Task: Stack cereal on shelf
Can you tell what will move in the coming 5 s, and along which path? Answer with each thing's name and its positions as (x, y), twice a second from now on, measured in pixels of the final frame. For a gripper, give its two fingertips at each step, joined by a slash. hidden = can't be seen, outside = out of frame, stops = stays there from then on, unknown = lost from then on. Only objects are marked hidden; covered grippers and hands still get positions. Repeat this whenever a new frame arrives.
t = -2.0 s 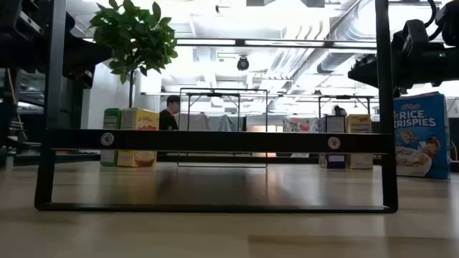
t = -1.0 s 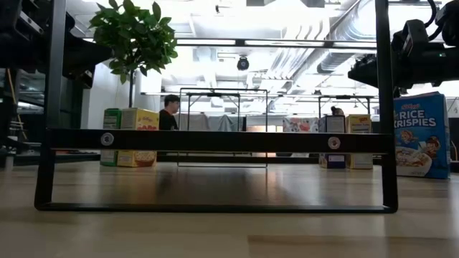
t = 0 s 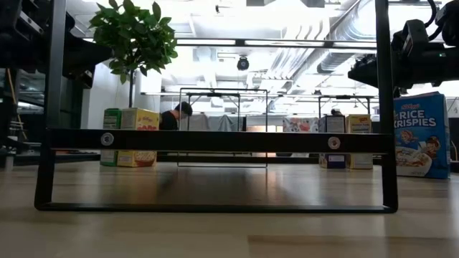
robot's right gripper: (347, 76)/(347, 76) (347, 76)/(347, 76) (347, 76)/(347, 76) (347, 76)/(347, 76) (347, 76)/(347, 76) (347, 76)/(347, 76) (347, 76)/(347, 76) (348, 55)/(348, 55) (355, 3)/(354, 9) (397, 31)/(410, 48) (399, 78)/(412, 88)

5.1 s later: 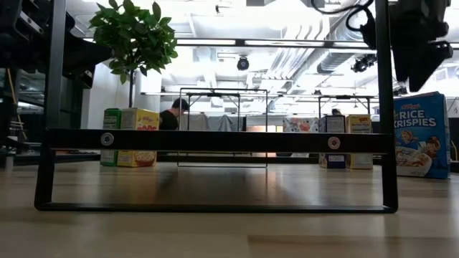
blue Rice Krispies box: (420, 135) (417, 144) (412, 154) (410, 161) (412, 161) (413, 162) (396, 166) (372, 166) (372, 166) (377, 151) (384, 131)
robot's right gripper: (400, 87)/(413, 95) (407, 115)/(416, 116) (411, 118)/(423, 115) (403, 129)/(403, 129) (406, 143)/(406, 143) (402, 154)/(402, 154) (374, 145)/(374, 145) (392, 111)/(392, 111) (377, 133)/(377, 133) (385, 147)/(385, 147) (390, 159)/(390, 159)

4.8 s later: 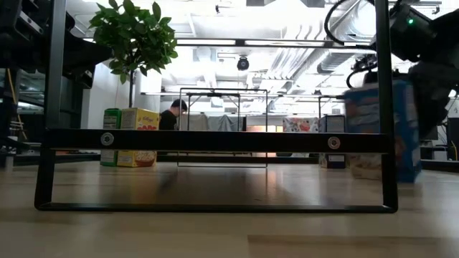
blue Rice Krispies box: (383, 131) (387, 132) (387, 132) (387, 132) (387, 132) (387, 132) (386, 131) (375, 126) (323, 116) (271, 107) (258, 107)
robot's right gripper: (388, 158)/(388, 158) (389, 158)/(389, 158) (377, 109)/(377, 109) (338, 21)/(341, 30) (375, 33)/(393, 55) (363, 81)/(386, 88) (370, 113)/(389, 113) (364, 92)/(371, 94) (274, 26)/(280, 32) (260, 84)/(268, 86) (254, 93)/(263, 95)

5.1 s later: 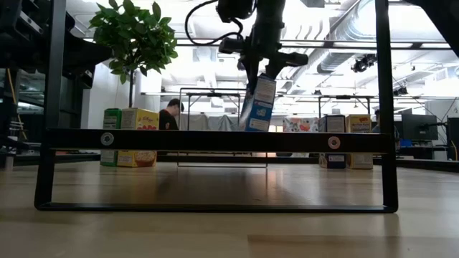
robot's left gripper: (112, 52)/(112, 52) (112, 52)/(112, 52) (111, 52)/(111, 52) (111, 52)/(111, 52) (112, 52)/(112, 52) (112, 53)/(112, 53) outside outside outside outside outside
robot's right gripper: (254, 93)/(263, 95) (252, 93)/(265, 94) (247, 91)/(269, 95) (238, 62)/(258, 69) (265, 21)/(277, 32) (338, 30)/(346, 45) outside outside outside/(296, 2) outside outside

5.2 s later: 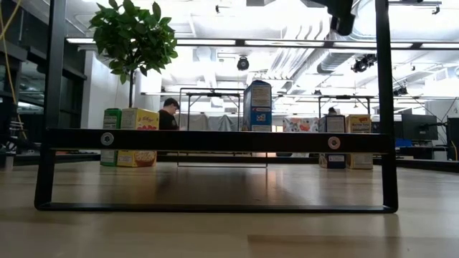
blue Rice Krispies box: hidden hidden hidden hidden hidden hidden hidden (202, 43) (212, 86) (209, 98) (205, 109)
robot's left gripper: outside outside outside outside outside outside outside (195, 35)/(204, 27) (196, 75)/(207, 70) (195, 79)/(207, 75) (193, 83)/(210, 78)
robot's right gripper: outside outside outside/(300, 0) outside/(300, 1) outside/(301, 2) outside/(301, 5) outside/(301, 5) outside/(300, 9) stops

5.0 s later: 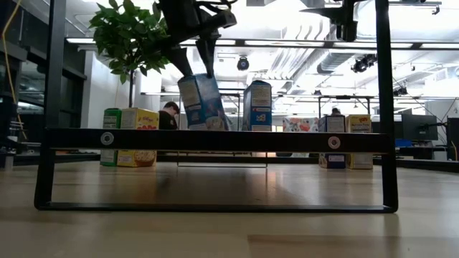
blue Rice Krispies box: (205, 109) (215, 111) stops
robot's left gripper: (193, 83)/(210, 78) (203, 77)/(222, 71) (189, 49)/(197, 46) (197, 87)/(197, 87) (194, 94)/(194, 94) (203, 89)/(203, 89) (205, 92)/(205, 92) (204, 93)/(204, 93) (194, 102)/(194, 102) (195, 101)/(195, 101) (199, 94)/(199, 94)
robot's right gripper: outside/(299, 10) outside/(299, 9) outside/(298, 12) outside/(298, 12) outside/(298, 12) outside/(298, 12) outside/(298, 11) outside/(294, 16) (276, 66)/(280, 75) (269, 112)/(269, 112) (264, 110)/(264, 110)

